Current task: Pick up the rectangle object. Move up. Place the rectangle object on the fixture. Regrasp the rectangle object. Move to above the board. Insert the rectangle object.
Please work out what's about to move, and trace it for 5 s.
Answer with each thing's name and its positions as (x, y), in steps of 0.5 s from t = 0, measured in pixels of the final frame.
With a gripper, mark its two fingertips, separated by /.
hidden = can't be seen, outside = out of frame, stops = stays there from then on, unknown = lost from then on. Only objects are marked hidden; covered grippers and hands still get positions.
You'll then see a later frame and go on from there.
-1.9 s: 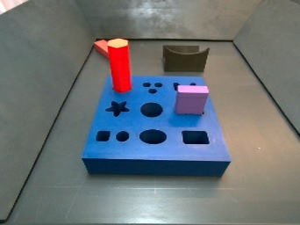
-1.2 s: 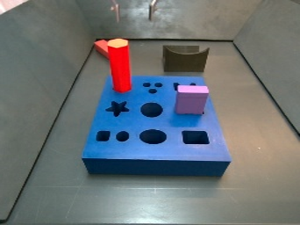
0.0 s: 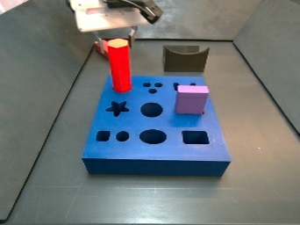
salmon-red rectangular block: (110, 51) (112, 51) (113, 50) (114, 50) (114, 47) (113, 36) (113, 22) (112, 7) (116, 0) (129, 0) (141, 0)
gripper: (131, 49)/(106, 53) (130, 59)/(106, 63) (124, 61)/(114, 63) (124, 60)/(114, 62) (124, 56)/(113, 59) (123, 45)/(112, 47) (123, 30)/(111, 32) (121, 12)/(108, 14) outside/(110, 1) outside/(125, 1) (151, 1)/(136, 2)

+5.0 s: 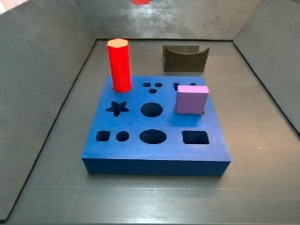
salmon-red rectangular block: (141, 0) (153, 1) (169, 2) (180, 9) (187, 14) (186, 25) (186, 41) (186, 49) stops
gripper: (151, 1)/(136, 2) (162, 5)/(147, 6) (179, 9)/(163, 10) (195, 10)/(180, 10) (201, 10)/(185, 9) (199, 18)/(184, 17) (195, 43)/(182, 42) (205, 45)/(174, 43) (212, 17)/(177, 16) outside outside

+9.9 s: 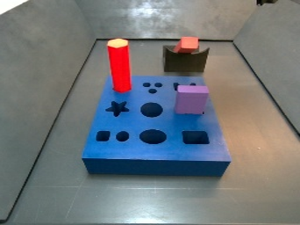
salmon-red rectangular block: (186, 49) (186, 49) (186, 49) (186, 47) (188, 33) (189, 20) (185, 9) (178, 0) (162, 1) (146, 2) (143, 8)
gripper: outside outside (207, 17)/(174, 17) (205, 37)/(175, 37) (196, 43)/(182, 43) (200, 17)/(186, 16) outside outside outside outside outside

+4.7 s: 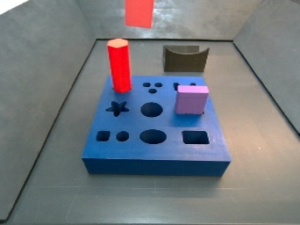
salmon-red rectangular block: (140, 2) (145, 12) (151, 23) (159, 43) (169, 73) (172, 87) (175, 89) (182, 88) (193, 87) (201, 91) (210, 96)
gripper: outside outside outside (178, 16)/(147, 16) (186, 60)/(157, 61) (185, 72)/(155, 73) (186, 76)/(156, 77) (196, 73)/(166, 74) (206, 72)/(177, 74) (214, 74)/(187, 76) (224, 83)/(195, 85)

